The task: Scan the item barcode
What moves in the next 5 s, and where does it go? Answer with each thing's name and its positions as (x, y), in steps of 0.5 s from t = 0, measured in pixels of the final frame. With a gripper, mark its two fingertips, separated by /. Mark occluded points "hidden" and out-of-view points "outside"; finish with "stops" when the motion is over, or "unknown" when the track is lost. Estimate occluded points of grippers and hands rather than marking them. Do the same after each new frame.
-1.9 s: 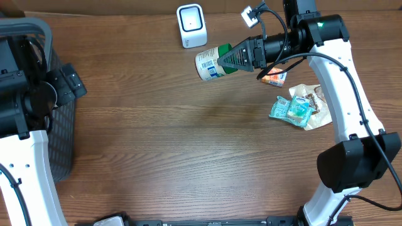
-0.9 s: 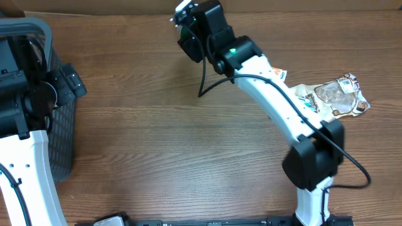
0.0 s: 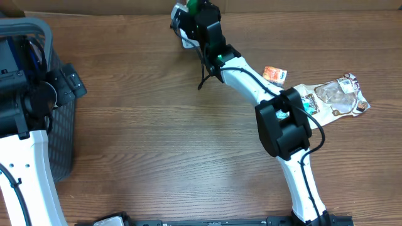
white jar with green lid: (193, 4) (193, 6) (193, 6) hidden (234, 103) (260, 101) (266, 100) stops
robot's right gripper: (195, 16)/(201, 1) (194, 18)/(197, 3) (194, 20)/(198, 5) (199, 34)/(209, 18) (226, 97)/(239, 87) (260, 103)/(277, 98) (260, 103)/(286, 97) (268, 82)/(301, 69) (265, 84)/(297, 71) (279, 83)/(317, 62) (276, 125)/(313, 105)

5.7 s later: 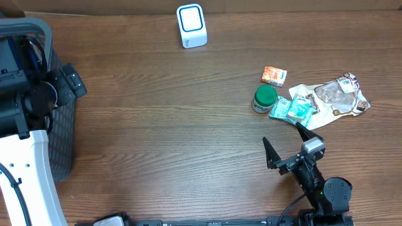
robot's left gripper: (34, 99)/(74, 81) (34, 99)/(74, 81) (34, 99)/(75, 81) (77, 141)/(117, 132) (72, 142)/(112, 132) (93, 129)/(129, 125) (101, 134)/(135, 131) stops

